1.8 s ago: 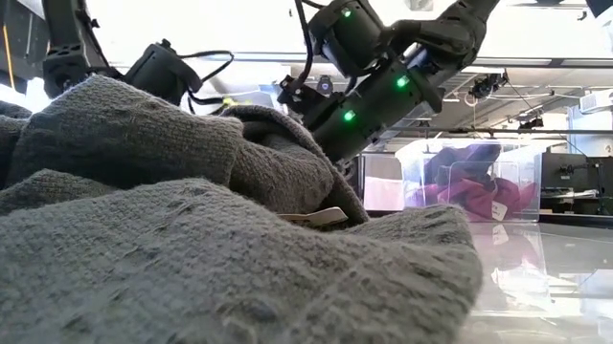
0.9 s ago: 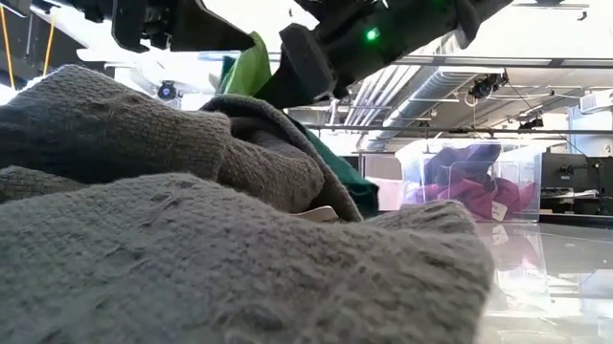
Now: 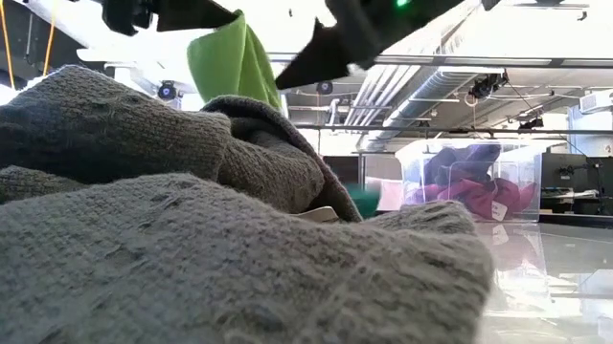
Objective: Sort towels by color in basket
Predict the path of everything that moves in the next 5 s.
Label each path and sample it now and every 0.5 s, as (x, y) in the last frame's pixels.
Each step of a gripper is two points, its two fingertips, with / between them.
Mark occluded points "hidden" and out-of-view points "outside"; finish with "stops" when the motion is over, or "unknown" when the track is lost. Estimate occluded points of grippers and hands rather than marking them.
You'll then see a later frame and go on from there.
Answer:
lime green towel: (235, 88) (226, 78) (278, 88) hidden hidden hidden hidden hidden hidden hidden hidden
dark teal towel: (330, 201) (335, 215) stops
robot's left gripper: (239, 20)/(239, 20) outside (193, 25)/(197, 29) (193, 32)/(197, 35) (200, 37)/(203, 40) (214, 42)/(217, 44) (216, 43)/(219, 45) stops
robot's right gripper: (275, 85)/(283, 82) (235, 133)/(239, 133) outside outside outside outside outside outside outside outside outside

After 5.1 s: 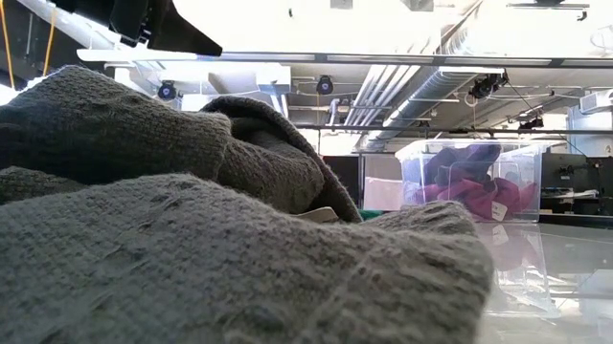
robot's left gripper: (218, 50)/(221, 51) (213, 64)/(216, 65) (213, 64)/(216, 65) (216, 64)/(218, 65) (218, 63)/(221, 63) (234, 96)/(236, 96) (246, 130)/(248, 131) (231, 154)/(234, 152) (252, 124)/(255, 123) (248, 130)/(251, 129) (242, 156)/(247, 155)
robot's right gripper: outside outside outside outside (426, 50)/(439, 59) (329, 109)/(339, 117) (314, 148)/(319, 149) (303, 133)/(310, 136) (293, 142)/(298, 148) (298, 177)/(304, 180) (297, 228)/(301, 225)

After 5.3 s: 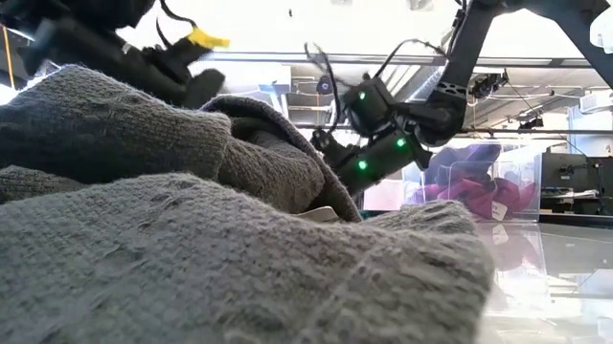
dark teal towel: (335, 215) hidden (397, 112) (454, 121) (447, 160) (448, 161) (448, 160) (448, 161) (448, 161) (453, 161) (456, 159)
robot's left gripper: (236, 140)/(241, 140) (199, 78)/(206, 72) (183, 63)/(190, 61) (198, 88)/(207, 90) (245, 106)/(251, 108) (255, 101)/(260, 104) (238, 125)/(243, 128) (233, 129)/(238, 131) (235, 131)/(240, 133) (252, 123)/(256, 124) (240, 88)/(240, 89)
robot's right gripper: (284, 210)/(285, 210) (284, 129)/(284, 129) (404, 73)/(404, 73) (456, 84)/(457, 84) (438, 167)/(439, 167) (431, 135)/(439, 136) (437, 159)/(440, 159) (433, 162)/(439, 163) (444, 155)/(447, 154) (456, 159)/(458, 159) (414, 77)/(414, 78)

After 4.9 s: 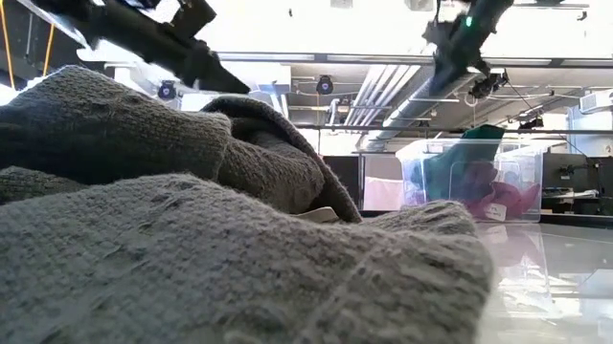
pale blue towel: hidden hidden hidden hidden hidden hidden (252, 101) (314, 107) (303, 101) (316, 111) hidden
robot's left gripper: (246, 91)/(248, 93) (199, 108)/(196, 110) (166, 142)/(166, 143) (97, 180)/(100, 184) (74, 224)/(78, 228) (149, 147)/(149, 147) (241, 68)/(241, 68) (287, 56)/(287, 56) (287, 43)/(285, 39) (262, 57)/(258, 50) (249, 77)/(246, 72)
robot's right gripper: (427, 94)/(428, 94) (366, 73)/(366, 73) (332, 130)/(332, 130) (326, 134)/(326, 134) (326, 133)/(326, 133) (320, 126)/(320, 126) (305, 44)/(306, 50) (284, 48)/(292, 40) (287, 63)/(294, 59) (317, 77)/(318, 77) outside

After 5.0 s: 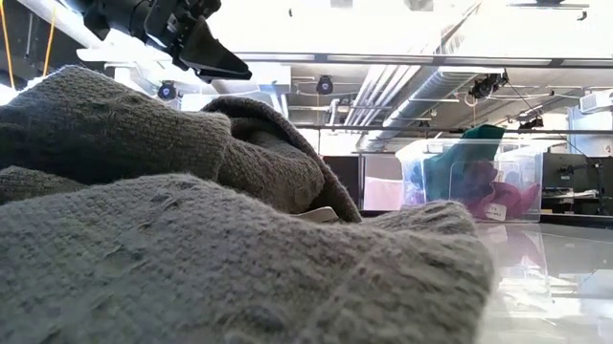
robot's left gripper: (249, 77)/(246, 72) (250, 71)/(246, 66) (253, 66)/(248, 62) (254, 63)/(249, 58) (254, 64)/(249, 59) (254, 64)/(250, 59) (254, 64)/(250, 59) (253, 78)/(252, 75) (224, 146)/(227, 145) (202, 202)/(215, 205) (205, 220)/(211, 223)
robot's right gripper: outside outside outside outside outside outside outside (498, 1)/(499, 14) (308, 96)/(315, 105) (317, 129)/(326, 136) (318, 130)/(326, 136)

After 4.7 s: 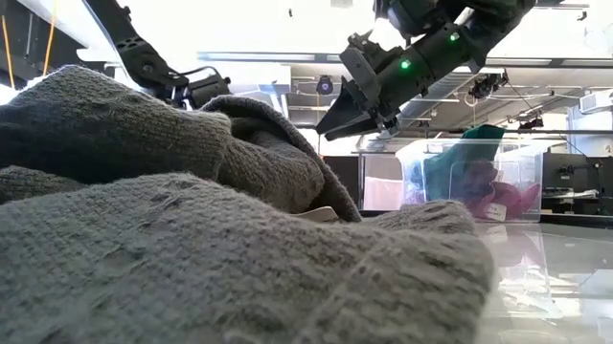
peach towel: hidden hidden hidden hidden (290, 154) (297, 137) (357, 92) (527, 84) hidden (603, 19) hidden
robot's left gripper: (200, 215)/(212, 219) (214, 218)/(215, 219) (240, 184)/(240, 184) (267, 122)/(267, 122) (275, 96)/(275, 96) (253, 91)/(256, 95) (238, 121)/(242, 126) (245, 124)/(248, 129) (252, 119)/(255, 124) (265, 90)/(269, 93) (265, 89)/(269, 92)
robot's right gripper: (318, 130)/(326, 136) (318, 131)/(326, 137) (312, 122)/(322, 128) (281, 98)/(291, 103) (281, 117)/(286, 120) (295, 119)/(295, 119) outside outside outside outside outside

